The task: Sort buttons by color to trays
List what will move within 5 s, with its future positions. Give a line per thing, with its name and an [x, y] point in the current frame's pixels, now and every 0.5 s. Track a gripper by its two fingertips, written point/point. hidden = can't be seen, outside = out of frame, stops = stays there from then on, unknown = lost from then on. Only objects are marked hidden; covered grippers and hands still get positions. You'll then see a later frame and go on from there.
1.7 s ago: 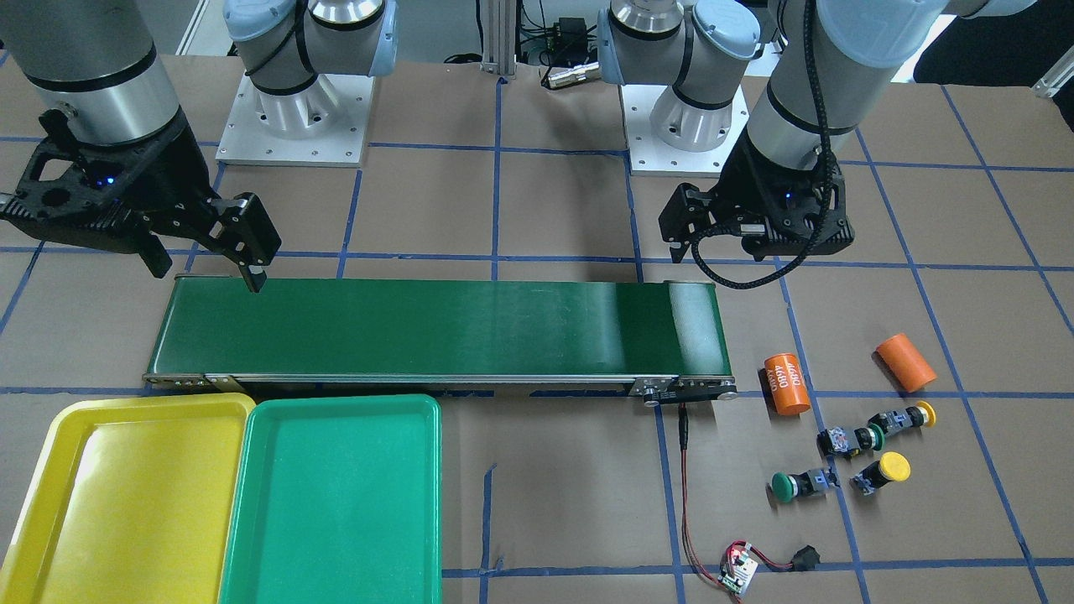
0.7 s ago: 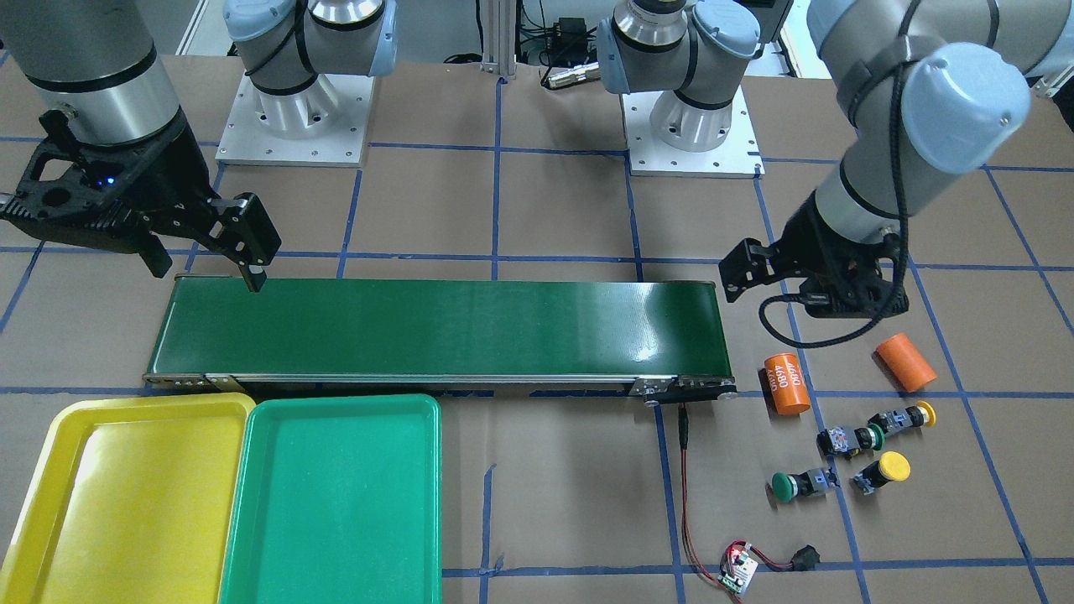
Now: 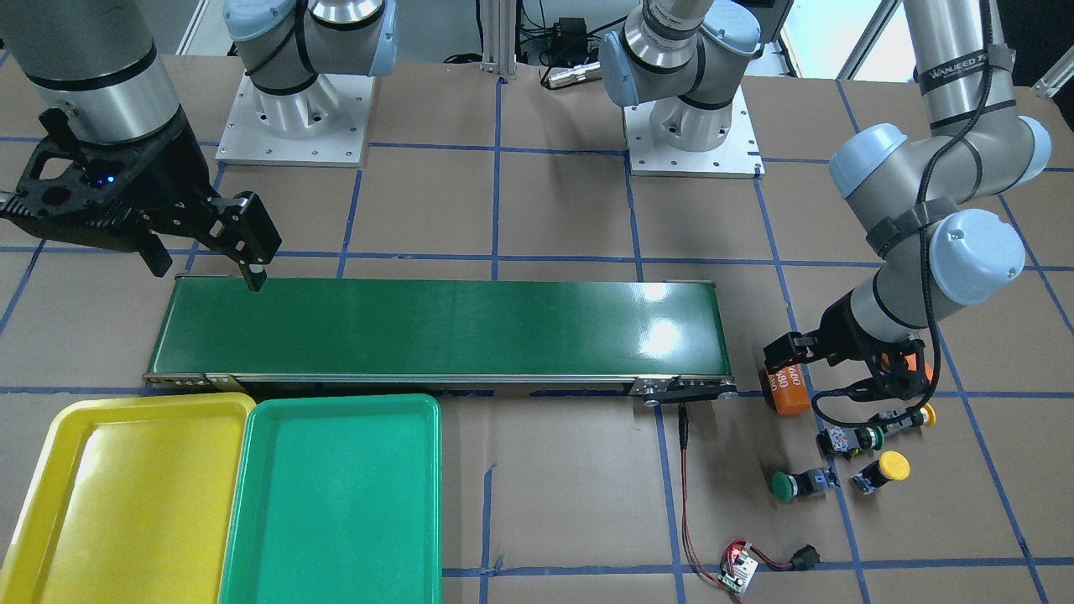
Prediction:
orange cylinder with white print: [785, 384] [785, 384] [783, 383] [754, 364] [725, 344] [696, 325] [671, 325] [651, 323] [638, 317] [624, 311] [611, 311]
robot's left gripper: [823, 361]/[768, 368] [821, 381]/[767, 384] [810, 386]/[759, 388] [793, 376]/[765, 374] [776, 349]/[748, 333] [719, 332]/[698, 306] [680, 337]/[663, 309] [699, 351]/[661, 301] [764, 410]/[720, 352] [826, 473]/[789, 411] [822, 502]/[787, 441]
robot's right gripper: [257, 285]/[170, 272] [257, 285]/[170, 272] [257, 285]/[170, 272] [258, 285]/[171, 272] [258, 285]/[171, 272] [258, 285]/[171, 272] [254, 282]/[166, 269] [249, 271]/[160, 258] [242, 255]/[150, 242] [239, 246]/[146, 233] [244, 238]/[152, 226]

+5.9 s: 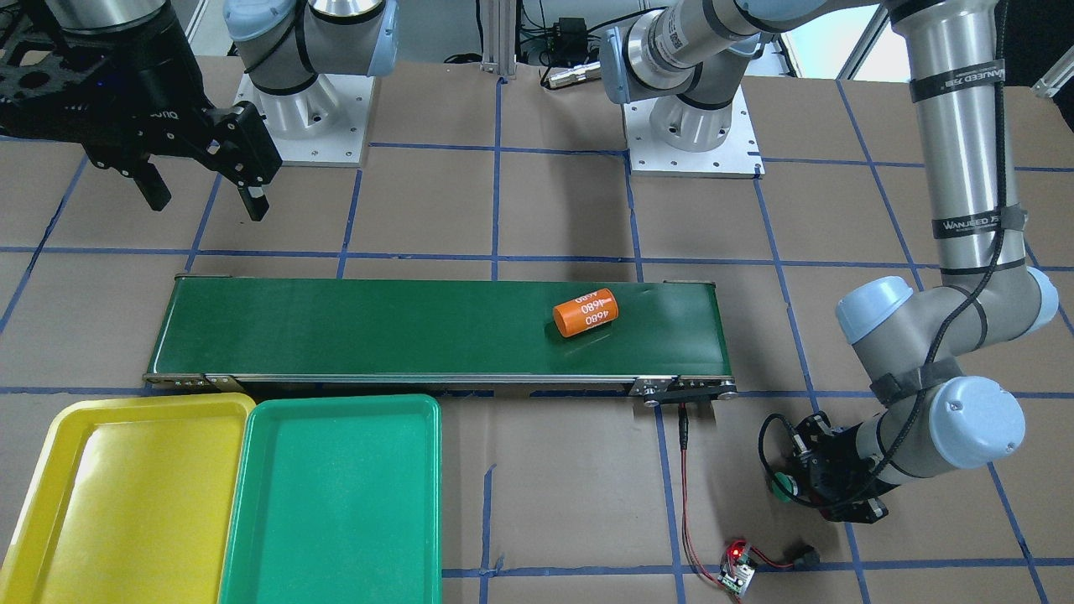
orange cylinder with white print: [586, 312] [572, 314] [559, 315] [545, 315] [532, 315] [519, 315] [505, 315] [492, 315] [479, 315] [466, 315] [452, 315]
green push button: [804, 485] [805, 470] [768, 429] [708, 371] [654, 320] [642, 319] [630, 319] [617, 319] [604, 319] [590, 319] [577, 319]
robot's left gripper: [819, 503]/[790, 456] [809, 480]/[796, 459] [781, 423]/[769, 401] [687, 339]/[677, 320] [678, 336]/[662, 306] [738, 372]/[696, 320] [848, 420]/[790, 375] [898, 438]/[836, 414] [904, 443]/[848, 410] [889, 458]/[842, 413] [866, 464]/[824, 418]
robot's right gripper: [259, 216]/[169, 207] [261, 211]/[169, 204] [259, 209]/[165, 205] [259, 209]/[165, 205] [261, 210]/[167, 206] [263, 213]/[170, 208] [263, 214]/[170, 209] [263, 214]/[170, 209] [262, 212]/[170, 208] [242, 213]/[146, 210] [140, 220]/[46, 235]

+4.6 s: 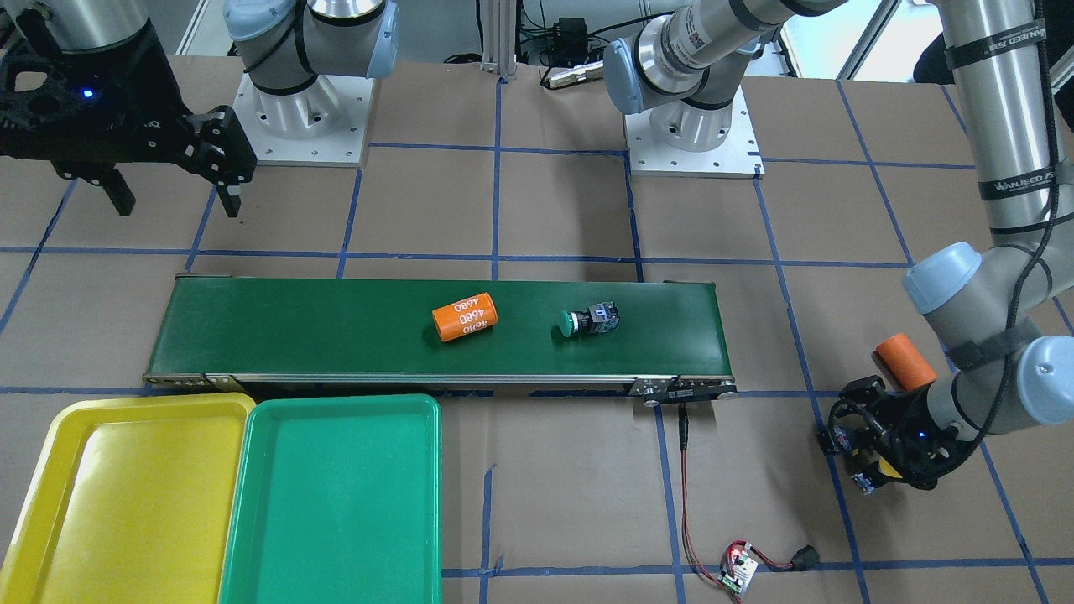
orange cylinder with white print: [465, 315] [451, 315] [437, 315] [424, 315] [411, 315] [399, 315] [387, 315] [375, 315] [361, 315] [347, 315] [333, 315]
green push button: [589, 319] [576, 319] [563, 319] [551, 319] [539, 319] [526, 319] [513, 319] [501, 319] [488, 319] [476, 319] [462, 319]
green push button: [851, 440] [855, 440] [853, 437] [771, 393] [689, 349] [646, 332] [632, 335] [617, 338] [603, 339] [589, 339] [576, 339]
robot's left gripper: [886, 460]/[839, 415] [865, 464]/[823, 419] [857, 453]/[833, 427] [821, 405]/[798, 376] [698, 350]/[681, 319] [645, 348]/[632, 319] [657, 366]/[629, 314] [742, 393]/[701, 336] [874, 412]/[830, 357] [917, 433]/[881, 377] [908, 458]/[873, 405]
robot's right gripper: [232, 213]/[135, 212] [136, 221]/[44, 238] [163, 245]/[96, 282] [203, 261]/[161, 304] [224, 271]/[206, 321] [232, 277]/[218, 331] [252, 279]/[245, 334] [258, 280]/[253, 334] [261, 281]/[256, 335] [263, 282]/[259, 337] [274, 288]/[272, 342]

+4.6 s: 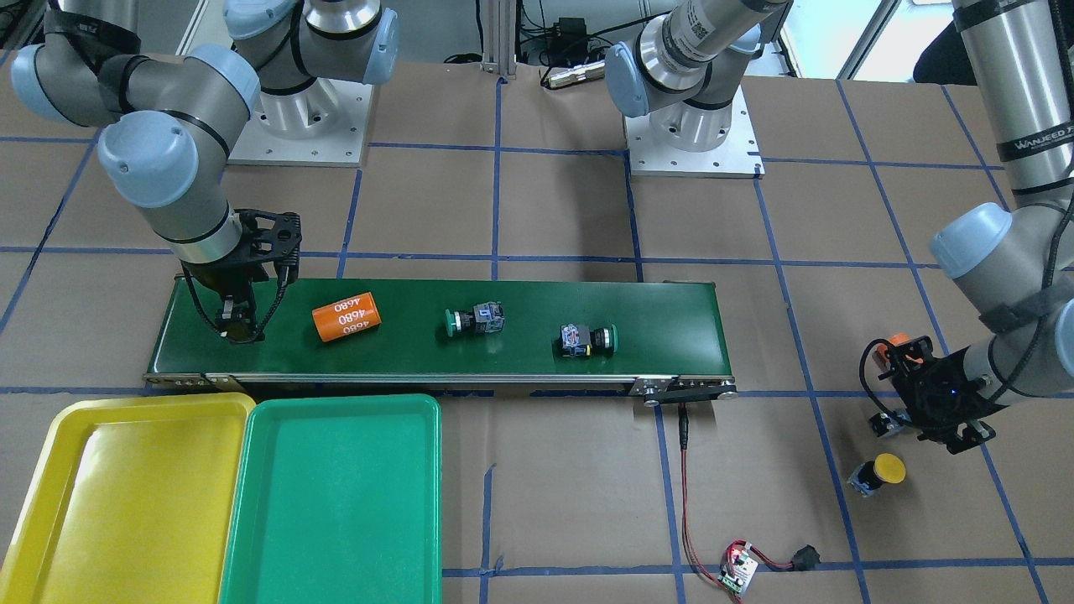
orange cylinder with white print: [346, 315] [332, 315] [318, 315] [305, 314] [292, 313] [279, 312] [266, 312] [252, 313] [237, 314] [221, 314] [206, 313]
green push button: [475, 319] [461, 319] [447, 319] [434, 319] [420, 319] [407, 319] [394, 319] [380, 319] [366, 319] [351, 319] [338, 318]
green push button: [587, 339] [574, 339] [561, 339] [548, 339] [534, 339] [521, 339] [508, 339] [494, 339] [480, 339] [467, 339] [454, 339]
small yellow push button: [903, 419] hidden hidden hidden hidden [704, 333] [662, 326] [642, 328] [629, 328] [617, 327] [605, 327]
robot's left gripper: [918, 434]/[882, 379] [907, 462]/[872, 408] [893, 451]/[878, 428] [880, 415]/[867, 396] [773, 368]/[764, 346] [650, 354]/[646, 333] [623, 343]/[619, 323] [661, 373]/[643, 319] [794, 432]/[744, 374] [885, 451]/[824, 408] [924, 498]/[860, 455]
robot's right gripper: [263, 283]/[259, 337] [276, 288]/[274, 342] [289, 294]/[288, 347] [298, 299]/[298, 352] [298, 295]/[297, 348] [282, 289]/[278, 344] [257, 285]/[245, 339] [255, 285]/[241, 339] [258, 284]/[243, 338] stops

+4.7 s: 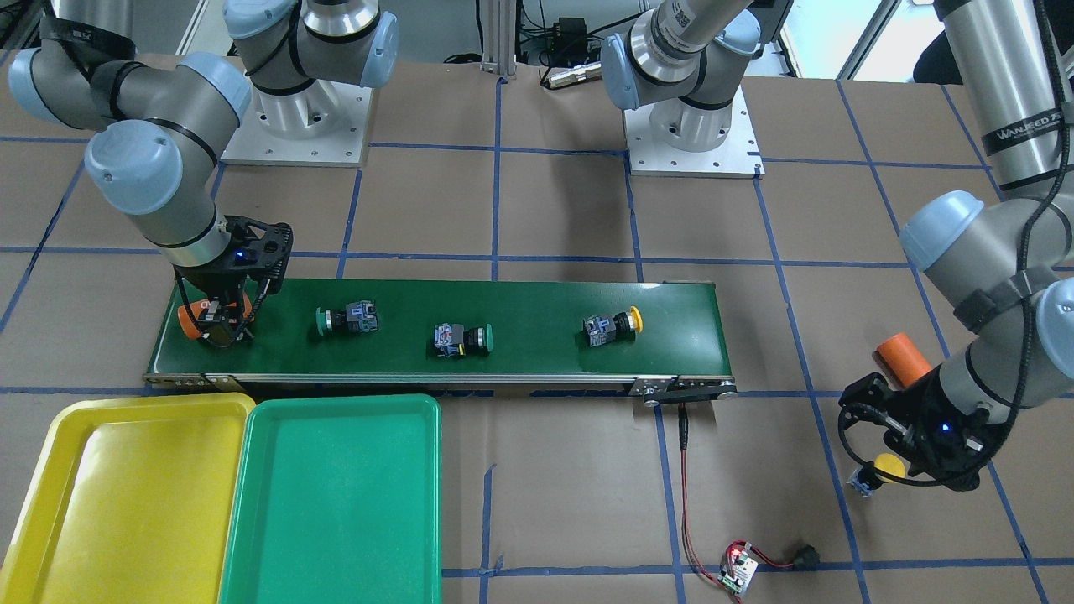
orange cylinder with white print: [215, 314] [201, 313] [186, 312] [173, 312] [147, 322] [100, 346] [88, 351] stops
green push button: [346, 319] [333, 318] [320, 317] [307, 317] [294, 317] [282, 317] [260, 324] [236, 334] [232, 359] [284, 427] [317, 471]
green push button: [461, 339] [449, 339] [436, 339] [423, 339] [409, 339] [396, 339] [382, 339] [369, 339] [355, 339] [341, 339] [328, 339]
small yellow push button: [613, 327] [600, 327] [587, 327] [574, 327] [561, 327] [548, 326] [535, 325] [522, 325] [508, 325] [495, 325] [482, 325]
yellow mushroom push button: [879, 473] [879, 473] [879, 473] [877, 474] [868, 461] [851, 426] [776, 387] [682, 346] [615, 317] stops
robot's left gripper: [905, 470]/[842, 428] [925, 507]/[862, 463] [896, 496]/[839, 455] [888, 492]/[833, 451] [876, 482]/[851, 464] [860, 449]/[841, 434] [761, 358]/[742, 346] [638, 313]/[619, 310] [632, 328]/[616, 325] [639, 330]/[624, 326] [656, 334]/[618, 324]
robot's right gripper: [263, 282]/[248, 336] [264, 282]/[250, 336] [273, 281]/[259, 335] [277, 282]/[264, 336] [282, 285]/[269, 339] [287, 285]/[276, 338] [286, 296]/[279, 332] [270, 316]/[265, 336] [221, 348]/[212, 369] [278, 437]/[272, 460] [302, 436]/[294, 483]

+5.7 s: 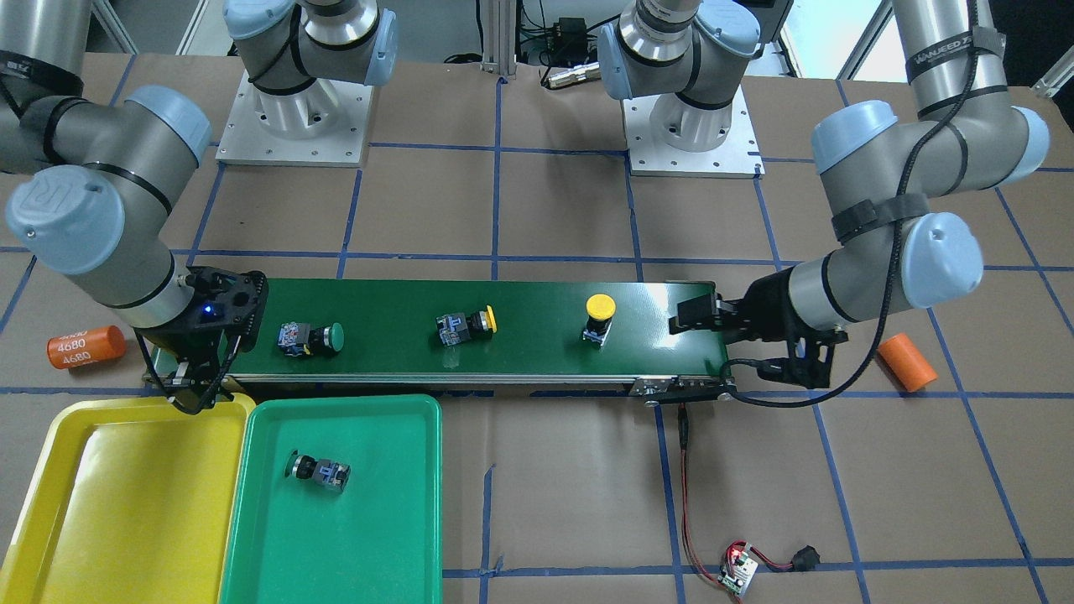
green push button: [310, 339] [298, 339] [289, 344] [279, 350] [270, 357] [284, 378] [301, 402] [319, 425] stops
small yellow push button: [465, 325] [453, 325] [440, 325] [426, 325] [413, 325] [400, 325] [386, 324] [373, 324] [359, 324] [345, 324] [336, 324]
yellow mushroom push button: [597, 319] [587, 319] [574, 319] [560, 319] [547, 319] [534, 319] [521, 319] [507, 319] [493, 319] [479, 319] [470, 319]
plain orange cylinder: [906, 361] [906, 361] [906, 361] [906, 361] [906, 361] [874, 349] [836, 335] [799, 321] [716, 311] [650, 312] [629, 320]
robot's left gripper: [718, 337]/[669, 328] [874, 340]/[817, 335] [944, 347]/[893, 343] [953, 369]/[907, 374] [929, 363]/[888, 374] [907, 369]/[885, 376] [891, 353]/[872, 368] [813, 324]/[797, 346] [717, 300]/[705, 327] [643, 307]/[637, 336] [641, 303]/[633, 338]
robot's right gripper: [246, 335]/[230, 397] [268, 296]/[256, 352] [272, 296]/[260, 349] [270, 311]/[263, 342] [256, 338]/[248, 364] [291, 394]/[286, 421] [304, 402]/[298, 442] [243, 362]/[225, 428] [221, 285]/[205, 343] [232, 269]/[218, 324] [242, 273]/[228, 327]

